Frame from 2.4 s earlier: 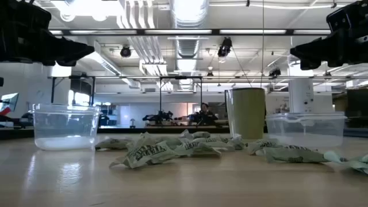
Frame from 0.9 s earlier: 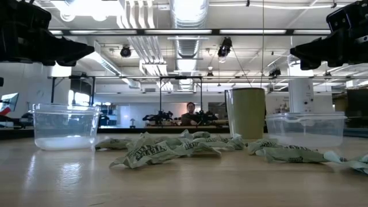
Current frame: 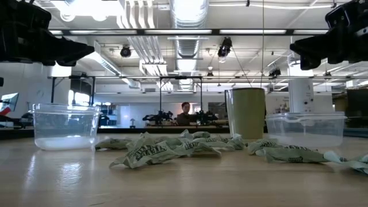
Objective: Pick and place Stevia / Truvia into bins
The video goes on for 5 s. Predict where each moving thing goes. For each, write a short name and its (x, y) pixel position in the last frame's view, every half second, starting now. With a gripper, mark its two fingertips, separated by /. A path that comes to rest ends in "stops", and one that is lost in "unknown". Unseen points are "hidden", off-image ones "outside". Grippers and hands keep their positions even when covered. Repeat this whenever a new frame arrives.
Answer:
robot's left gripper: (91, 56)/(85, 55) (91, 56)/(85, 55) (91, 38)/(86, 36) (86, 10)/(82, 6) outside (118, 2)/outside (156, 60)/(147, 58) (152, 82)/(141, 84) (152, 95)/(143, 98) (143, 117)/(136, 121) (129, 136)/(121, 141)
robot's right gripper: (294, 43)/(290, 45) (293, 37)/(290, 40) (293, 26)/(289, 30) (287, 33)/(284, 36) (286, 8)/(283, 11) (297, 7)/(292, 10) (288, 14)/(283, 17) (285, 24)/(280, 26) stops

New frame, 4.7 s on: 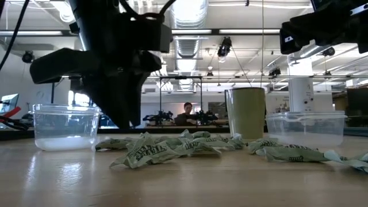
green stevia packet: (114, 144) (112, 144) (110, 143) (114, 138) (136, 94) (83, 88) (66, 98) (83, 129) stops
robot's left gripper: (136, 126)/(128, 131) (128, 137)/(120, 142) (124, 144)/(116, 150) (128, 141)/(128, 142) (148, 92)/(147, 93) (94, 83)/(93, 84) (77, 99)/(76, 100) (89, 82)/(80, 86) (110, 47)/(107, 50) (110, 44)/(107, 47) (107, 49)/(103, 52)
robot's right gripper: (288, 22)/(282, 25) (288, 23)/(282, 26) (288, 23)/(283, 26) (288, 23)/(283, 26) (289, 27)/(283, 30) (289, 26)/(284, 30) (289, 25)/(284, 28) (302, 10)/(295, 14) (275, 20)/(267, 22) (278, 78)/(267, 80) (284, 129)/(275, 127)

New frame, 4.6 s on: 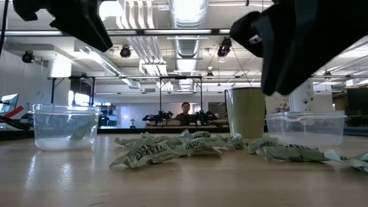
green stevia packet: (293, 154) (293, 154) (293, 154) (293, 154) (293, 153) (284, 125) (282, 95) (296, 97) (302, 118) (301, 137) (301, 137)
robot's left gripper: (109, 44)/(106, 48) (106, 49)/(102, 52) (106, 49)/(102, 53) (105, 49)/(101, 52) (105, 49)/(101, 52) (105, 49)/(100, 52) (105, 48)/(100, 52) (106, 48)/(102, 51) (106, 48)/(101, 51) (124, 45)/(116, 47) (137, 79)/(131, 80)
robot's right gripper: (279, 95)/(269, 96) (284, 134)/(276, 132) (282, 140)/(272, 137) (289, 149)/(272, 143) (289, 154)/(280, 151) (265, 131)/(265, 131) (274, 76)/(274, 76) (288, 95)/(288, 95) (299, 100)/(297, 96) (290, 92)/(285, 85) (286, 92)/(281, 86)

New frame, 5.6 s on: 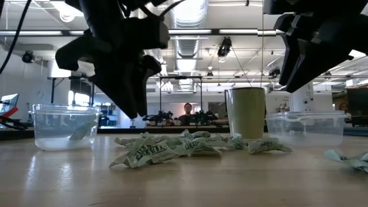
green stevia packet: (132, 142) (134, 140) (136, 138) (137, 136) (109, 122) (81, 107) (62, 107) (59, 129) (51, 130) stops
robot's left gripper: (144, 116)/(137, 119) (145, 135)/(139, 138) (142, 143)/(137, 145) (144, 136)/(144, 137) (134, 82)/(133, 82) (85, 89)/(84, 90) (75, 101)/(74, 101) (82, 100)/(77, 101) (82, 90)/(76, 90) (88, 82)/(81, 81) (88, 82)/(81, 82)
robot's right gripper: (288, 91)/(282, 85) (292, 90)/(287, 85) (296, 88)/(290, 84) (296, 88)/(291, 84) (295, 88)/(291, 85) (294, 88)/(291, 85) (294, 89)/(291, 86) (292, 88)/(288, 86) (274, 78)/(267, 78) (265, 122)/(258, 119) (269, 133)/(258, 130)

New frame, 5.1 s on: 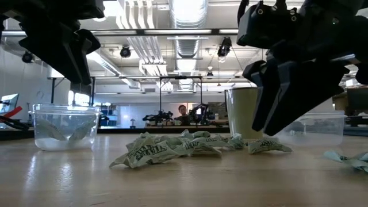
green stevia packet: (269, 146) (267, 146) (260, 139) (274, 127) (287, 116) (300, 109) (306, 123) (313, 137) stops
green stevia packet: (151, 139) (151, 139) (151, 139) (151, 139) (151, 139) (151, 139) (151, 139) (151, 139) (151, 139) (151, 139) (142, 120)
robot's left gripper: (88, 82)/(81, 82) (88, 82)/(81, 82) (88, 82)/(81, 82) (88, 82)/(81, 82) (90, 81)/(83, 80) (92, 80)/(85, 79) (116, 67)/(109, 67) (144, 89)/(138, 93) (157, 125)/(150, 130) (152, 135)/(145, 140) (147, 139)/(147, 139)
robot's right gripper: (266, 134)/(256, 131) (265, 149)/(256, 145) (256, 141)/(256, 141) (260, 105)/(260, 105) (288, 102)/(288, 102) (295, 108)/(295, 107) (295, 101)/(291, 96) (278, 83)/(272, 80) (286, 79)/(281, 77) stops

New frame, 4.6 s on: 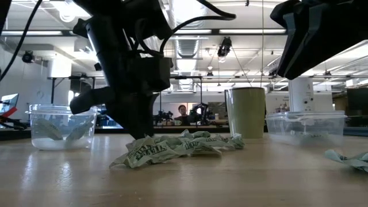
green stevia packet: (151, 139) (140, 115) (129, 92) (98, 81) (67, 105) (68, 106) (66, 132) stops
robot's left gripper: (151, 136)/(145, 140) (148, 137)/(148, 137) (154, 102)/(154, 102) (104, 78)/(104, 78) (73, 103)/(73, 103) (76, 102)/(75, 103) (75, 103)/(70, 105) (69, 81)/(63, 81) (71, 73)/(64, 73) stops
robot's right gripper: (286, 78)/(281, 76) (286, 77)/(281, 76) (287, 79)/(282, 77) (287, 80)/(283, 78) (287, 79)/(282, 78) (287, 79)/(283, 78) (297, 80)/(291, 80) (356, 75)/(336, 80) (354, 96)/(324, 101) (367, 133)/(324, 133) outside/(340, 163)

